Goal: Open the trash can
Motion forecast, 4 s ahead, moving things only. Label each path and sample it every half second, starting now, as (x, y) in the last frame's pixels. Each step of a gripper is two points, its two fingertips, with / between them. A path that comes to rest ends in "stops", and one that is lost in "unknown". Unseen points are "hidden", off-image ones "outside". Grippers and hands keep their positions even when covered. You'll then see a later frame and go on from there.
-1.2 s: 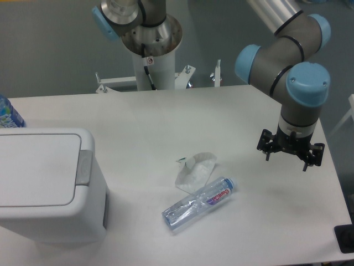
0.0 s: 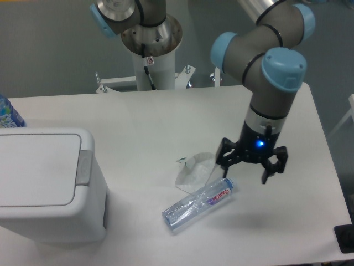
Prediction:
gripper: (262, 181)/(226, 176) (210, 187)/(170, 180) (148, 184)/(105, 168) (136, 185)/(94, 169) (133, 186)/(92, 171) (126, 188)/(86, 173) stops

